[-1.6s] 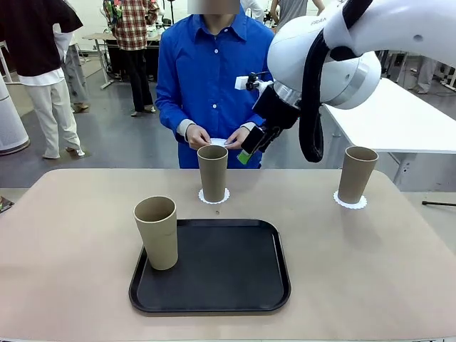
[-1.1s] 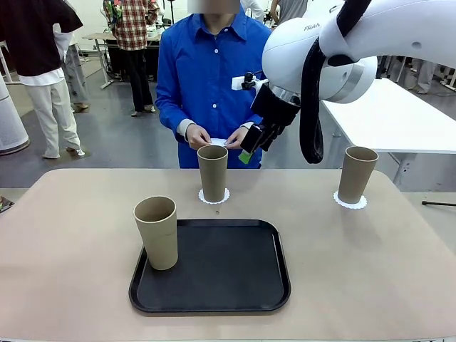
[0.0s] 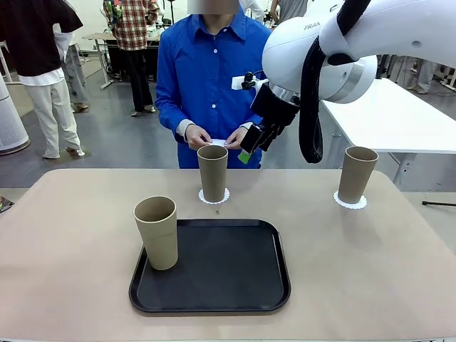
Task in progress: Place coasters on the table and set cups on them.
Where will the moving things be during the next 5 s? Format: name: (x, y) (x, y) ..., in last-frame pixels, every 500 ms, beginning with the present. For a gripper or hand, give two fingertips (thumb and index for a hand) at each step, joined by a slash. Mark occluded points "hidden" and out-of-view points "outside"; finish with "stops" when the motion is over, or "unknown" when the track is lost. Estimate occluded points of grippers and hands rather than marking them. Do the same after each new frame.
white paper coaster: (217, 145) (217, 145) (217, 145) (217, 145) (217, 145) (207, 149) (161, 169) (114, 188) (77, 205) stops
hand on the left: (211, 142)/(209, 145) (210, 142)/(209, 145) (210, 143)/(209, 145) (209, 143)/(208, 145) (209, 143)/(207, 146) (200, 147)/(198, 149) (154, 164)/(149, 165) (108, 181)/(100, 181) (71, 195)/(59, 193) (88, 187)/(79, 187) (180, 154)/(181, 164)
hand on the right: (225, 143)/(224, 147) (225, 143)/(224, 147) (225, 143)/(224, 147) (225, 144)/(224, 147) (224, 144)/(224, 147) (224, 143)/(223, 147) (223, 138)/(221, 145) (221, 133)/(218, 143) (219, 130)/(215, 141) (212, 130)/(208, 142) (199, 132)/(195, 144)
robot's right gripper: (262, 149)/(243, 160) (325, 169)/(300, 176) (379, 197)/(351, 197) (381, 189)/(359, 185) (424, 194)/(430, 172) (433, 210)/(443, 182) (449, 212)/outside stops

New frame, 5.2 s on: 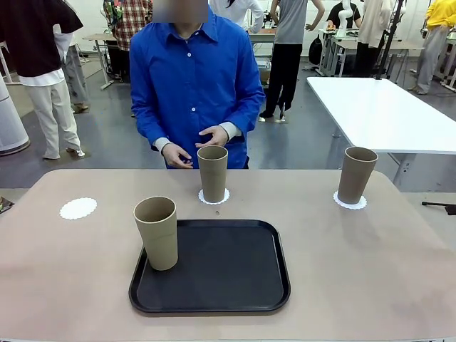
hand on the left: (190, 158)/(192, 167) (187, 160)/(187, 167) (190, 170)/(180, 173) (177, 175)/(172, 180) stops
hand on the right: (199, 133)/(196, 145) (199, 134)/(196, 146) (227, 161)/(234, 170) (261, 176)/(266, 182) stops
robot's left gripper: outside outside (25, 156)/(15, 170) (71, 174)/(62, 160) (99, 200)/(93, 178) (99, 196)/(94, 175) (106, 192)/(108, 172) (110, 208)/(124, 188) (115, 211)/(128, 193) (115, 215)/(128, 196) (115, 216)/(129, 197)

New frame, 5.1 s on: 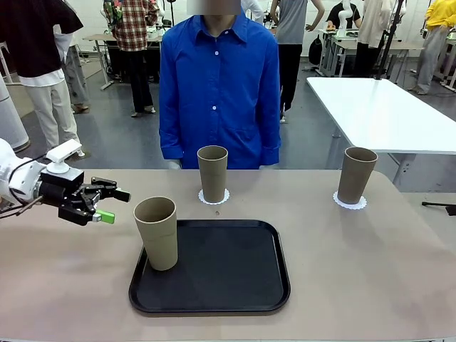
tan plastic cup: (157, 232) (157, 232) (157, 232) (157, 232) (157, 232) (157, 232) (161, 232) (163, 232) (164, 232) (161, 228) (148, 203)
robot's left gripper: (115, 219)/(130, 198) (115, 232)/(131, 208) (129, 244)/(145, 220) (136, 244)/(151, 220) (145, 250)/(160, 227) (149, 256)/(164, 233) (156, 259)/(172, 236) (161, 260)/(178, 236) (175, 257)/(183, 246) (172, 258)/(181, 245) (149, 224)/(165, 204)

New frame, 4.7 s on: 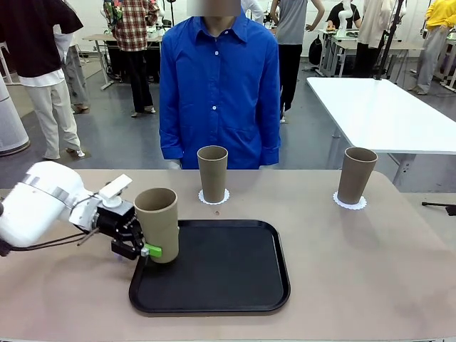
tan plastic cup: (158, 224) (141, 188) (125, 152) (104, 153) (53, 150) (27, 133) (31, 136) (39, 143) (58, 164) (61, 175) (62, 178)
robot's left gripper: (163, 254)/(179, 234) (139, 204)/(156, 185) (132, 186)/(150, 168) (118, 187)/(133, 171) (63, 174)/(75, 162) (42, 155)/(50, 144) (43, 157)/(51, 145) (55, 166)/(64, 153) (69, 186)/(80, 173) (72, 198)/(83, 184) (73, 202)/(84, 187)

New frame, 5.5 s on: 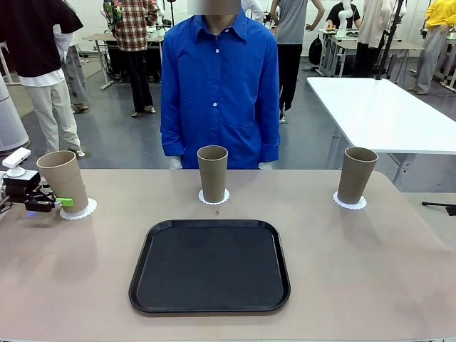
robot's left gripper: (74, 203)/(85, 188) (76, 206)/(87, 191) (77, 208)/(88, 193) (78, 207)/(89, 192) (76, 210)/(89, 192) (75, 209)/(89, 192) (74, 210)/(88, 192) (71, 209)/(87, 193) (67, 209)/(84, 193) (60, 209)/(77, 193) (49, 207)/(65, 191)

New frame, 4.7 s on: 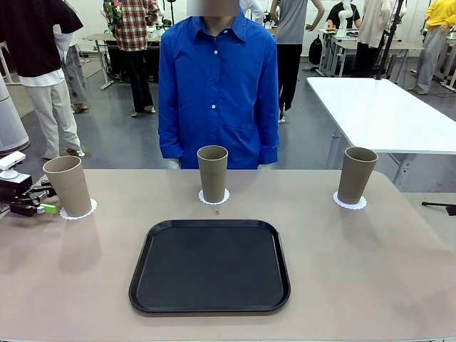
robot's left gripper: (56, 210)/(73, 194) (40, 199)/(54, 184) (21, 184)/(31, 169) outside/(6, 152) outside/(9, 165) outside/(4, 163) outside/(5, 163) outside outside outside outside

